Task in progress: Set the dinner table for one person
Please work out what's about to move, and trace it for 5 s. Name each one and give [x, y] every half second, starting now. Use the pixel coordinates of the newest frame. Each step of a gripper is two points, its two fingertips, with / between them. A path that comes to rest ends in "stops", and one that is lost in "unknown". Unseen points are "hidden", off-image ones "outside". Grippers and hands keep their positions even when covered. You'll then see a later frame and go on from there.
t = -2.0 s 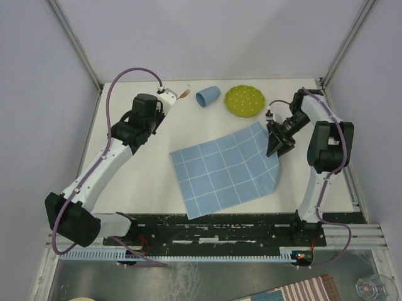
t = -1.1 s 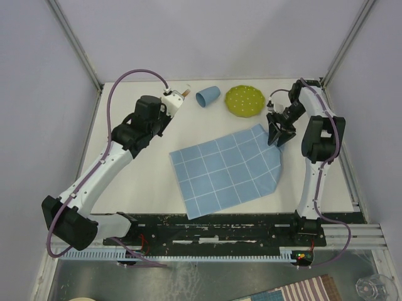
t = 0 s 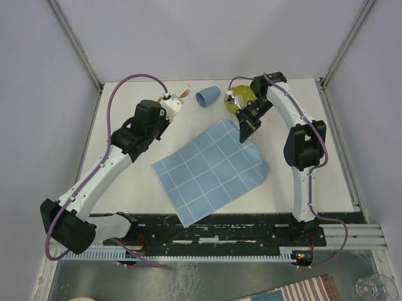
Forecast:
blue checked placemat: [210, 172] [211, 155] [208, 157] [203, 158] [194, 158] [211, 153] [220, 152] [224, 154] [224, 157] [214, 160] [208, 158]
robot's left gripper: [156, 122]/[159, 123] [157, 122]/[159, 124] [157, 122]/[159, 124] [156, 125]/[159, 127] [156, 131]/[158, 133] [158, 133]/[160, 135] [162, 135]/[164, 137] stops
robot's right gripper: [240, 142]/[240, 142] [232, 134]/[232, 134] [230, 135]/[230, 135] [210, 134]/[210, 134] [206, 136]/[206, 136] [242, 124]/[242, 124] [252, 132]/[252, 132] [261, 136]/[261, 136] [267, 138]/[267, 138] [242, 140]/[242, 140] [233, 132]/[233, 132]

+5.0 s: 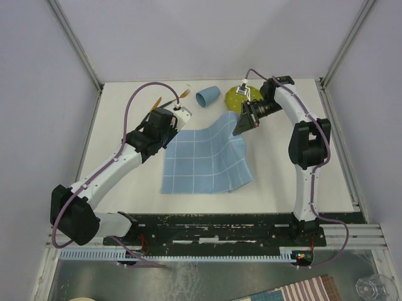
blue checked placemat: [207, 159] [219, 153] [228, 150] [233, 153] [237, 155] [239, 156] [239, 156] [239, 156] [240, 157] [247, 156] [247, 156]
robot's right gripper: [233, 133]/[233, 133] [246, 128]/[246, 128] [256, 133]/[256, 133] [268, 137]/[268, 137] [278, 142]/[284, 145] [286, 141]/[296, 145] [282, 142]/[291, 149] [279, 137]/[279, 137] [283, 137]/[283, 137] [281, 136]/[293, 138] [287, 137]/[300, 138]

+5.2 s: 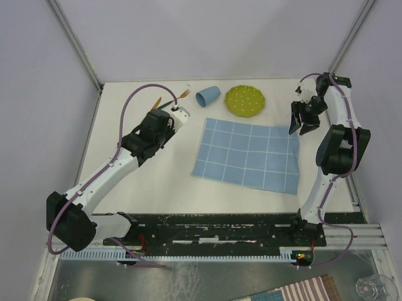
blue checked placemat: [247, 156] [247, 156] [247, 155] [238, 159] [231, 162] stops
robot's left gripper: [160, 131]/[162, 132] [159, 131]/[160, 132] [158, 131]/[160, 133] [158, 131]/[160, 133] [158, 130]/[160, 132] [171, 144]/[174, 147] [178, 157]/[185, 160] [177, 164]/[185, 167] [177, 168]/[185, 170] [177, 169]/[185, 171] [183, 170]/[183, 170]
robot's right gripper: [289, 133]/[299, 134] [286, 149]/[299, 151] [285, 140]/[297, 142] [275, 146]/[283, 145] [280, 130]/[293, 128] [281, 138]/[293, 138] [302, 137]/[316, 138] [299, 139]/[313, 140] stops

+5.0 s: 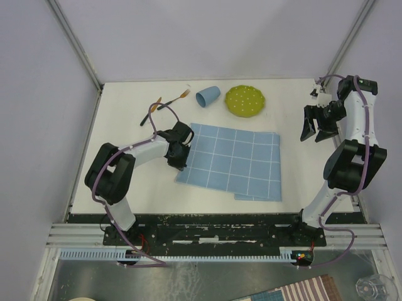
robot's left gripper: [183, 170]/[183, 170] [181, 168]/[181, 168] [184, 161]/[184, 161] [185, 165]/[185, 165] [182, 166]/[182, 166] [183, 167]/[183, 167] [182, 168]/[182, 168] [185, 165]/[185, 165] [187, 164]/[187, 164] [186, 167]/[186, 167] [186, 170]/[186, 170]
robot's right gripper: [301, 140]/[315, 141] [300, 143]/[313, 144] [297, 141]/[309, 144] [276, 143]/[287, 145] [270, 138]/[280, 141] [262, 140]/[271, 143] [267, 142]/[267, 142] [273, 130]/[273, 130] [277, 130]/[277, 130] [277, 129]/[283, 129] [277, 130]/[283, 130]

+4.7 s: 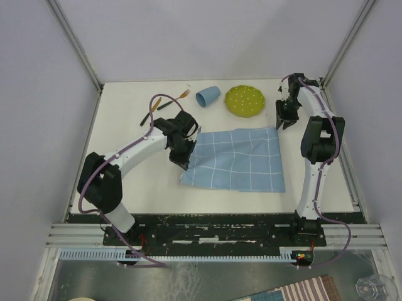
robot's left gripper: [187, 168]/[187, 168] [184, 169]/[184, 169] [173, 170]/[178, 171] [181, 155]/[181, 155] [187, 153]/[187, 153] [187, 159]/[187, 159] [186, 129]/[191, 131] [183, 95]/[190, 99] [205, 95]/[214, 99] [219, 99]/[229, 104] [219, 102]/[230, 106]
robot's right gripper: [277, 129]/[283, 129] [277, 126]/[283, 126] [273, 131]/[279, 130] [273, 142]/[273, 142] [266, 150]/[266, 150] [266, 157]/[266, 157] [266, 143]/[271, 142] [264, 113]/[271, 112] [265, 109]/[272, 108] [267, 107]/[274, 105] [263, 112]/[270, 111]

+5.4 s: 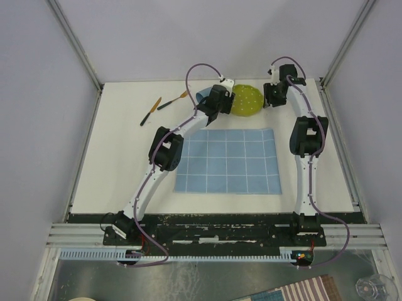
green dotted plate: [244, 100] [243, 102] [243, 104] [242, 107] [242, 107] [241, 107] [241, 107] [242, 107] [240, 108] stops
robot's left gripper: [222, 102]/[230, 106] [223, 105]/[229, 107] [223, 108]/[229, 110] [222, 111]/[228, 113] [222, 111]/[228, 114] [222, 112]/[227, 113] [222, 113]/[228, 115] [227, 114]/[229, 114] [222, 112]/[231, 114] [216, 107]/[225, 109] [216, 111]/[225, 112]
robot's right gripper: [264, 107]/[272, 106] [263, 99]/[271, 99] [259, 100]/[268, 101] [260, 106]/[267, 106] [257, 111]/[265, 112] [257, 113]/[264, 114] [255, 114]/[263, 114] stops

